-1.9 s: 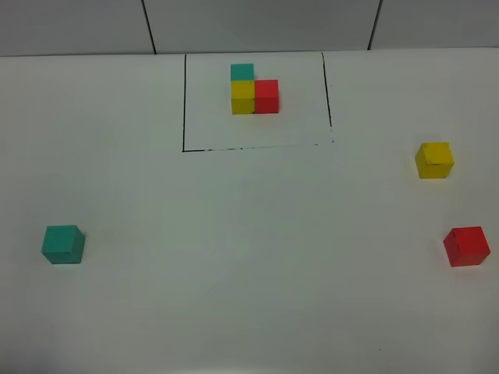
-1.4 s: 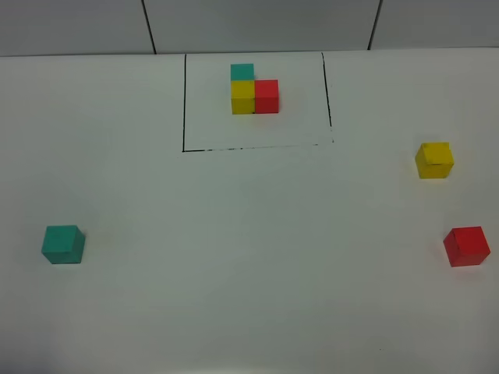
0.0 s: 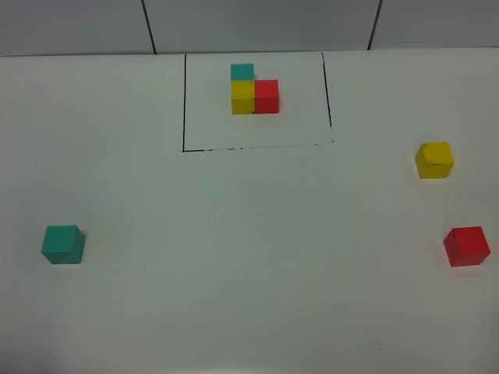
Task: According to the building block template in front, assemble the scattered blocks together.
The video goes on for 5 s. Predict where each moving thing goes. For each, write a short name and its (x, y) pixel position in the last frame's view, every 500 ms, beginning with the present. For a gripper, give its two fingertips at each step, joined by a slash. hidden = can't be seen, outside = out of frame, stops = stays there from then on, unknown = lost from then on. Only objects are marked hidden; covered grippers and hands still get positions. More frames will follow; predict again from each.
left gripper: outside outside (1, 249)/(0, 252) (25, 231)/(0, 235) (55, 238)/(4, 242) (75, 237)/(13, 241) (88, 242)/(28, 244) (89, 247)/(29, 249) (90, 252)/(31, 253) (84, 258)/(40, 259) (104, 247)/(72, 244)

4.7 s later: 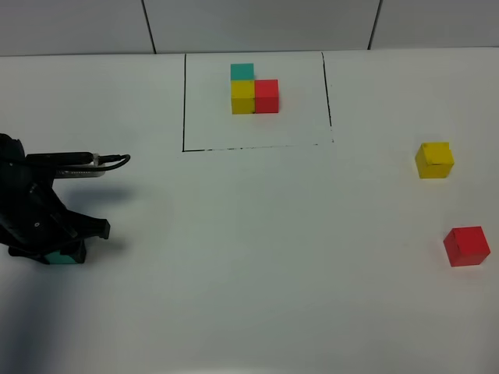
teal cube: (63, 245) hidden hidden hidden (264, 169) (263, 171) stops
left gripper: (80, 261)/(44, 262) (123, 237)/(95, 231) (166, 213)/(146, 200) (222, 192)/(213, 175) (252, 186)/(250, 164) (258, 187)/(260, 164) (257, 190)/(260, 166) (257, 192)/(261, 165) (258, 187)/(262, 157) (263, 169)/(265, 135) (250, 119)/(234, 92)

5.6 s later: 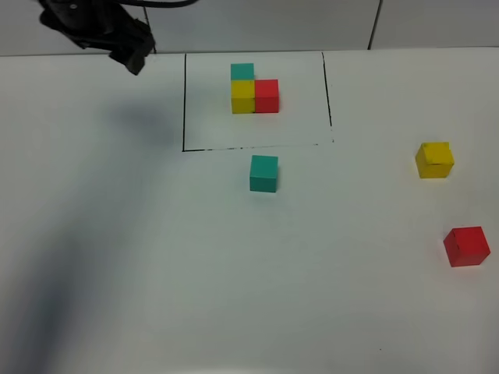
left gripper: (134, 72)/(84, 45) (33, 97)/(0, 87) outside outside outside outside outside outside outside outside outside

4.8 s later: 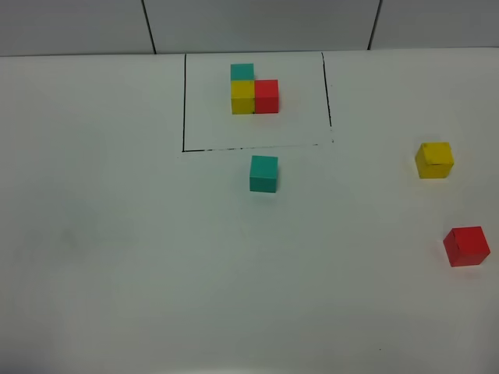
right gripper: outside outside outside outside outside outside outside (494, 221)/(497, 217) (451, 185)/(494, 178) (418, 159)/(474, 149) (411, 158)/(469, 149)

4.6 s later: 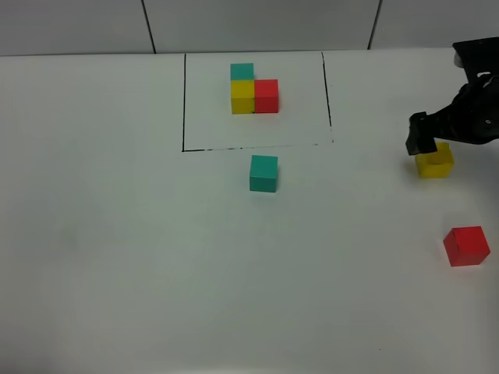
yellow cube: (434, 160) (434, 160) (434, 160) (434, 160) (434, 160) (435, 159) (427, 158) (364, 178) (300, 199) (260, 211) (261, 206)
right gripper: (412, 153)/(470, 143) (411, 160)/(469, 150) (411, 166)/(467, 157) (411, 172)/(466, 165) (413, 173)/(464, 165) (418, 173)/(457, 166) (411, 172)/(446, 166) (347, 192)/(382, 188) (283, 212)/(318, 210) (242, 224)/(277, 223) (244, 219)/(277, 219)

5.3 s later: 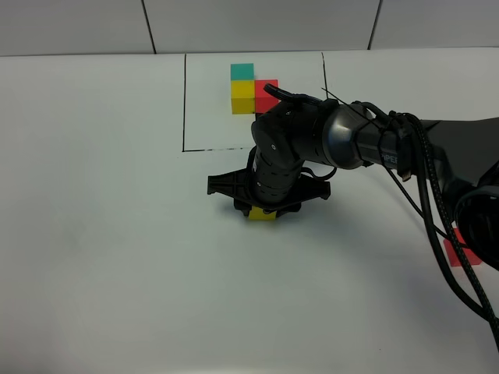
right gripper: (246, 215)/(279, 215) (245, 214)/(278, 214) (244, 211)/(278, 213) (244, 211)/(278, 213) (243, 208)/(276, 209) (243, 207)/(276, 209) (243, 207)/(276, 209) (227, 207)/(278, 208) (233, 214)/(301, 208) (243, 198)/(320, 184) (376, 235)/(461, 226)

